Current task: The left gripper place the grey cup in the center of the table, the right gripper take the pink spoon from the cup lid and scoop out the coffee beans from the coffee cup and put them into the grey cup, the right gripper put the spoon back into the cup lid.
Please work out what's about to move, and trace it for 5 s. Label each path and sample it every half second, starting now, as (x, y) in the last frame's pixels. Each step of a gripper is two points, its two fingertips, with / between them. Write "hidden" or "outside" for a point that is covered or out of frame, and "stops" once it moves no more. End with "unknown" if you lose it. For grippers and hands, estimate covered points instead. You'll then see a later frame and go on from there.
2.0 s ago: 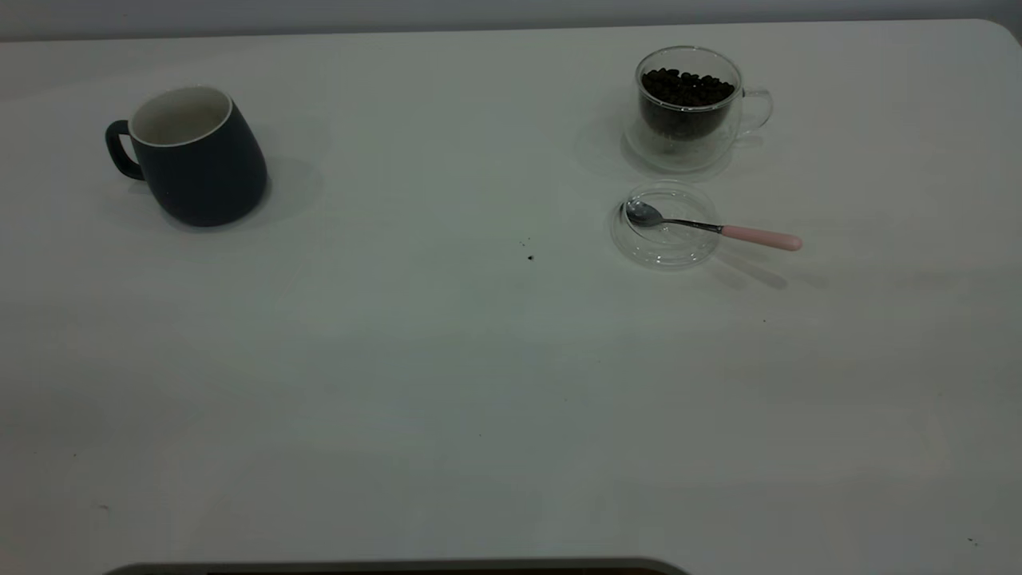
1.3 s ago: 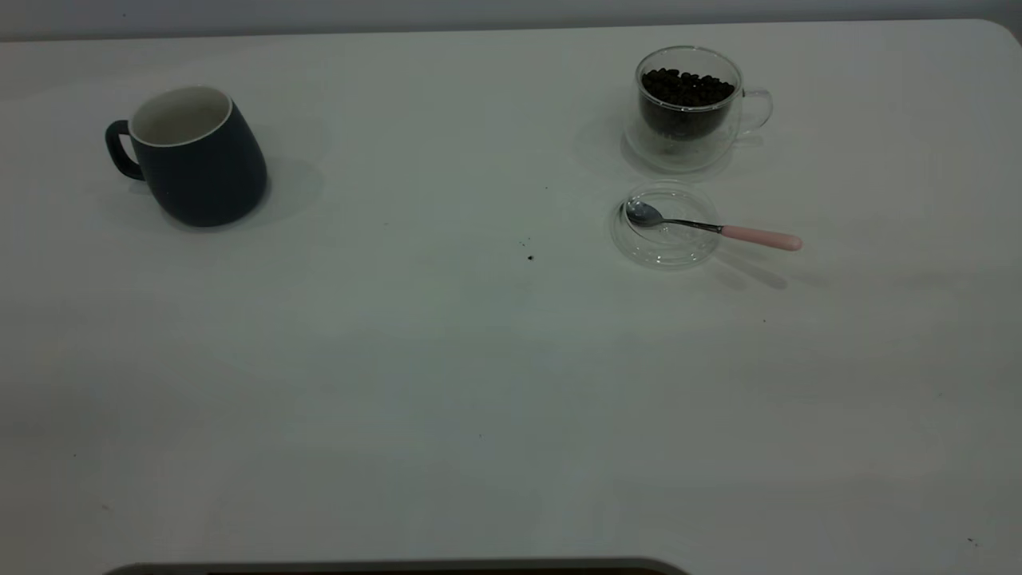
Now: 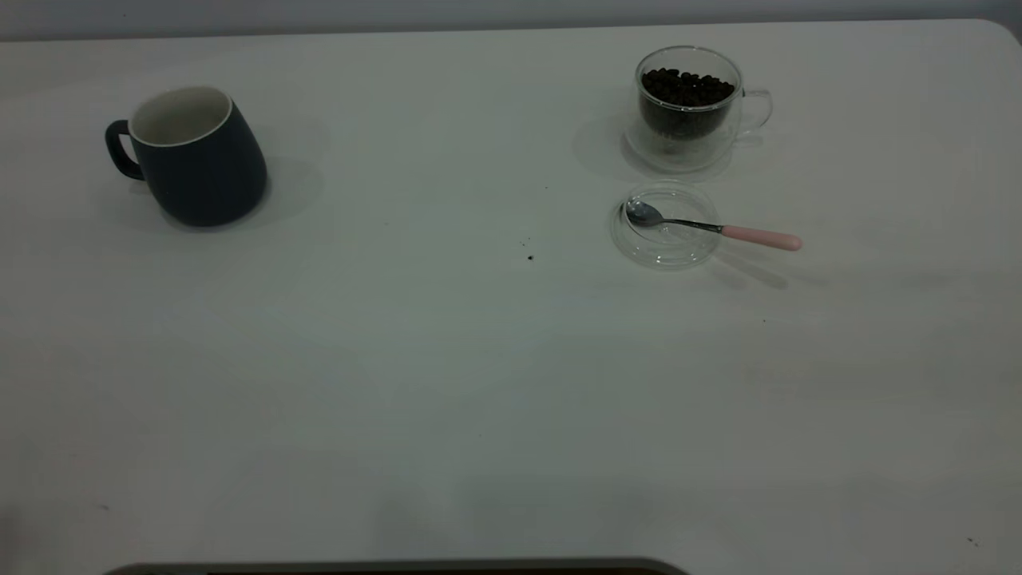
dark grey mug: (192, 157) (192, 156) (192, 155) (192, 155) (218, 156) (291, 162) (409, 173) (460, 177) stops
robot's left gripper: outside outside outside (70, 57)/(56, 114) (144, 105)/(127, 159) (250, 107)/(231, 161) (381, 118)/(364, 175) (370, 47)/(376, 109) outside outside outside

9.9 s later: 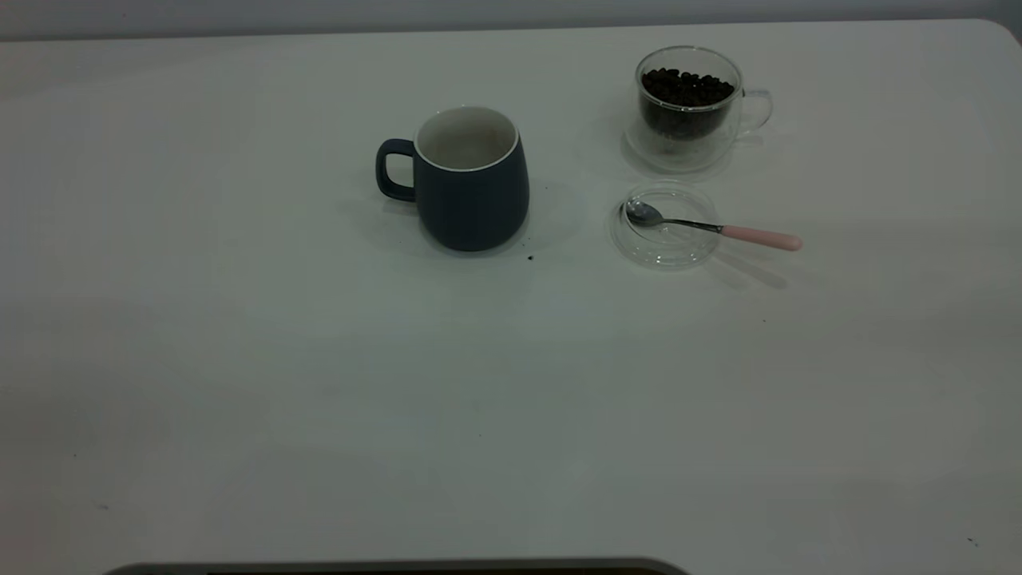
pink-handled spoon: (712, 227) (712, 227) (712, 227) (712, 227) (712, 227) (712, 227) (712, 227) (709, 220) (702, 206) (704, 191) (717, 126)
robot's right gripper: outside outside outside (855, 37)/(906, 116) (819, 174)/(869, 243) (784, 208)/(828, 270) (755, 208)/(791, 267) (747, 189)/(779, 248) (748, 167)/(776, 218) (763, 199)/(772, 213) (769, 199)/(776, 209)

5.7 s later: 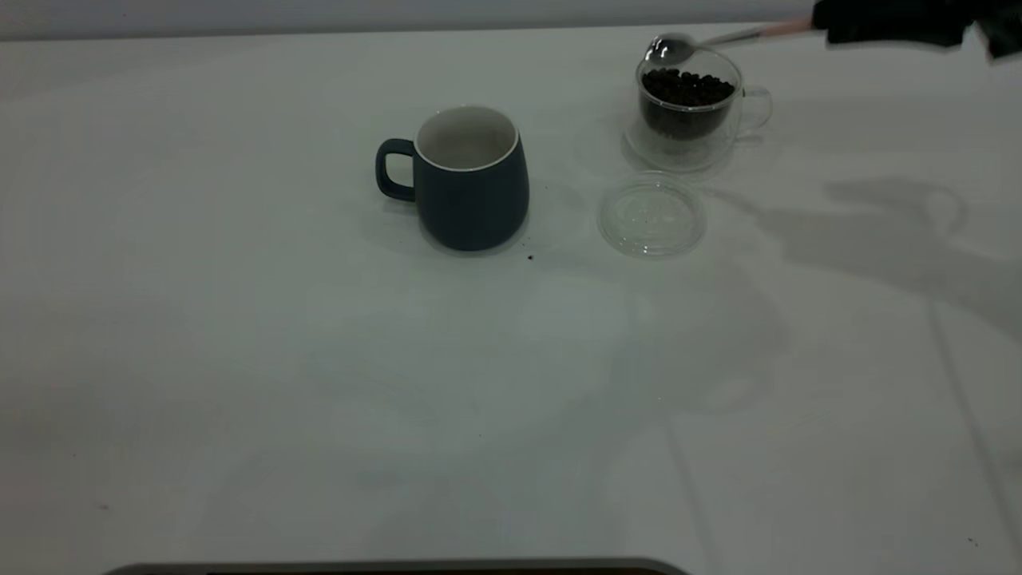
pink-handled spoon: (736, 37) (744, 49) (751, 61) (757, 71) (757, 73) (757, 75) (759, 75) (760, 88) (752, 84) (747, 77) (751, 74)
robot's right gripper: (821, 25)/(828, 34) (840, 29)/(849, 33) (837, 46)/(845, 50) (819, 58)/(827, 64) (803, 92)/(809, 101) (819, 69)/(823, 80) (819, 67)/(823, 79) (819, 81)/(823, 93) (813, 75)/(817, 88) (803, 81)/(805, 94) (838, 69)/(838, 83)

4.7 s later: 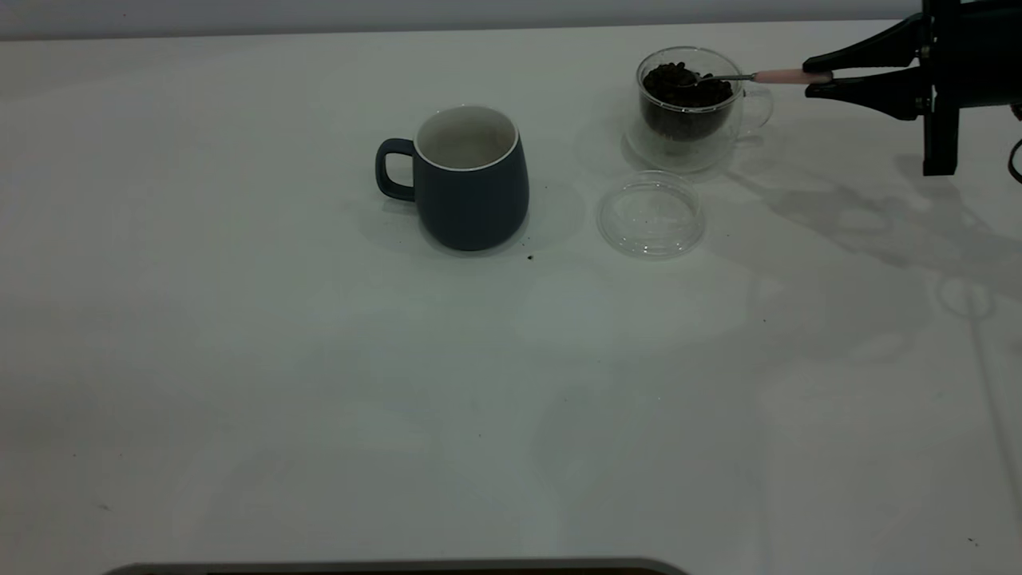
pink-handled spoon: (746, 75) (754, 73) (762, 70) (641, 90) (562, 101) (548, 81) (557, 81) (730, 52) (755, 152) (748, 205) (721, 208)
robot's right gripper: (813, 72)/(814, 86) (845, 71)/(845, 85) (834, 72)/(835, 86) (719, 86)/(721, 100) (638, 95)/(641, 108) (629, 88)/(632, 97) (640, 96)/(643, 100) (818, 58)/(820, 70) (840, 190)/(841, 202) (820, 208)/(822, 219) (788, 214)/(791, 224)

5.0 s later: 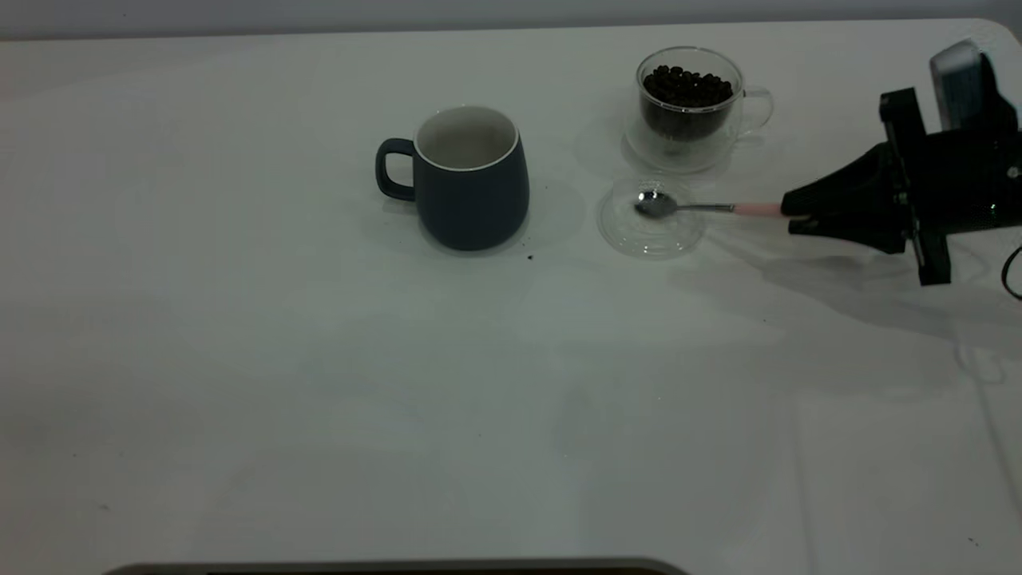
pink-handled spoon: (722, 208) (706, 209) stops
robot's right gripper: (790, 211)/(793, 221) (766, 219)/(769, 229) (765, 215)/(769, 231) (762, 205)/(774, 245) (886, 129)/(901, 180) outside outside outside outside outside outside

